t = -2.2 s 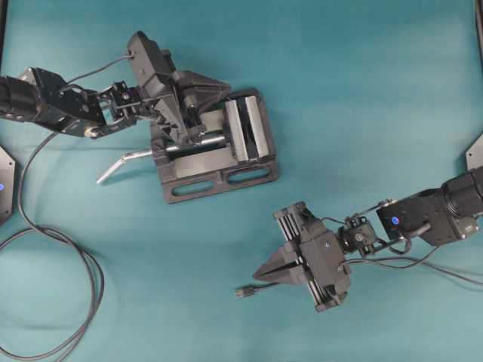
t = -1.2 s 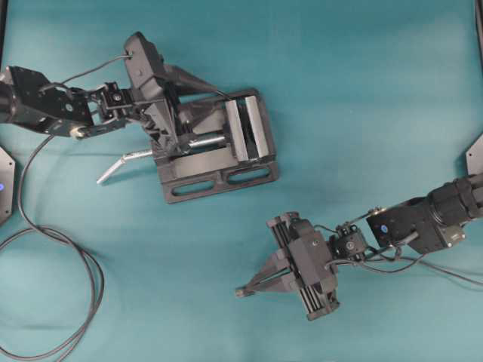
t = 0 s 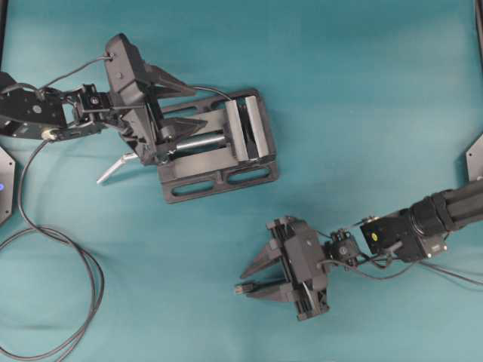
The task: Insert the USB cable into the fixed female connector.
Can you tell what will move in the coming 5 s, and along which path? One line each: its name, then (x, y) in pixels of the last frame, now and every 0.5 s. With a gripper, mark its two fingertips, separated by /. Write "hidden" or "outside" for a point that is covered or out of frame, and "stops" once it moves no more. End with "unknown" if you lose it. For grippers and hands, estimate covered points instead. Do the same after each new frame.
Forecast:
black USB cable plug: (245, 288) (244, 292) (245, 292) (251, 284) (242, 247) (247, 222) (256, 199) (260, 194) (261, 187) (263, 186) (258, 191)
robot's left gripper: (194, 90)/(210, 129) (192, 91)/(208, 130) (195, 98)/(209, 138) (183, 101)/(196, 143) (150, 110)/(160, 154) (120, 104)/(128, 150) (89, 125)/(92, 173) (76, 128)/(78, 176) (76, 131)/(77, 179) stops
robot's right gripper: (247, 301)/(238, 274) (251, 304)/(246, 291) (251, 306)/(246, 294) (248, 285)/(246, 272) (236, 255)/(238, 242) (240, 225)/(247, 214) (251, 200)/(262, 192) (253, 197)/(265, 192) (254, 189)/(267, 186) (255, 188)/(268, 185) (251, 193)/(264, 190)

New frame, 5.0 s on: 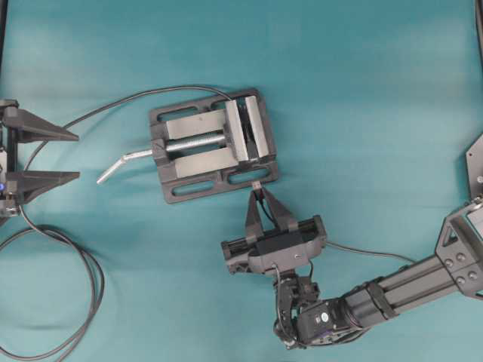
black USB cable plug: (258, 191) (258, 185) (258, 179) (257, 173) (257, 170) (256, 170) (256, 169) (256, 167) (255, 162) stops
robot's right gripper: (251, 193)/(264, 190) (249, 183)/(262, 180) (250, 177)/(264, 174) (250, 174)/(263, 171) (251, 171)/(264, 168) (249, 171)/(262, 168) (249, 169)/(262, 166) (248, 166)/(262, 163) (248, 160)/(261, 157) (246, 157)/(259, 154) (245, 157)/(258, 154)

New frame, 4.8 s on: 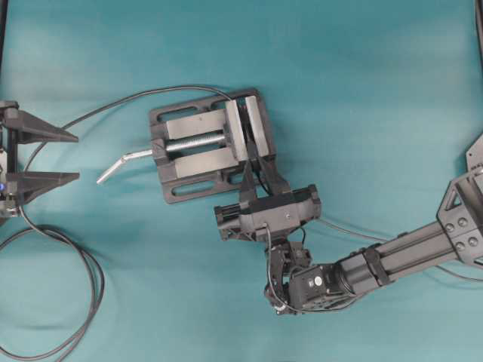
robot's right gripper: (245, 157)/(258, 154) (246, 157)/(259, 154) (244, 158)/(258, 155) (240, 158)/(261, 154) (244, 163)/(266, 160) (247, 177)/(268, 174) (239, 183)/(274, 177) (239, 202)/(276, 184) (266, 206)/(299, 181) (313, 197)/(336, 164) (369, 163)/(383, 127)

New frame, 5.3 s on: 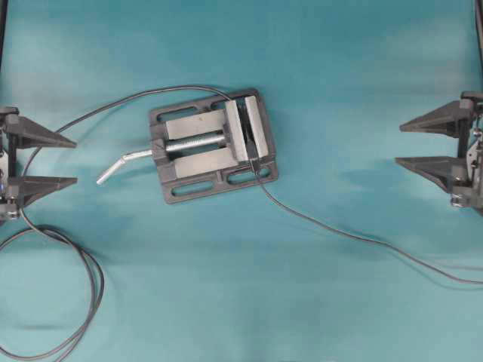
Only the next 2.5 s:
robot's right gripper: (395, 159)/(403, 120) (399, 183)/(400, 141) (408, 218)/(399, 176) (402, 198)/(399, 155) (407, 212)/(399, 168) (408, 215)/(399, 172)

